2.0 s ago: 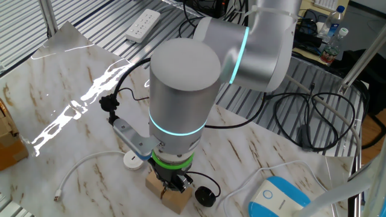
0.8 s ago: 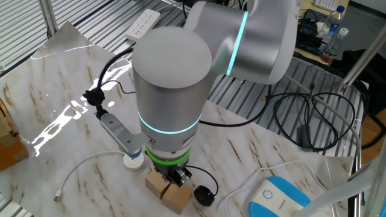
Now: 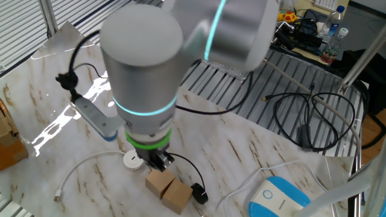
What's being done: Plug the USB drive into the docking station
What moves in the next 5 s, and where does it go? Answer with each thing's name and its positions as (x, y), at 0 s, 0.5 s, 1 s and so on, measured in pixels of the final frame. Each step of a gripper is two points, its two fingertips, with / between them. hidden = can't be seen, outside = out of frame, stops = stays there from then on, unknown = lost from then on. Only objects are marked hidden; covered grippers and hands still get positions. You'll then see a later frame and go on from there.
black USB plug: (151, 168) (143, 159) (137, 153) (136, 153) (135, 154) stops
round black corded device: (199, 193) (195, 189) (191, 184) stops
black robot gripper: (149, 166)/(153, 169) (141, 157)/(146, 159) (135, 150)/(140, 153) (133, 150)/(138, 153) (132, 152)/(137, 155) stops

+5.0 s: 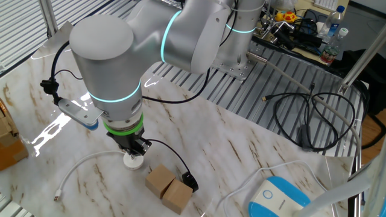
black robot gripper: (130, 154)/(135, 156) (130, 154)/(135, 156) (130, 153)/(135, 156) (130, 155)/(135, 157) (130, 154)/(135, 157) (130, 156)/(137, 160) (124, 151)/(142, 162) (123, 146)/(142, 157) (124, 139)/(143, 151) (131, 133)/(145, 143) (137, 127)/(147, 134)

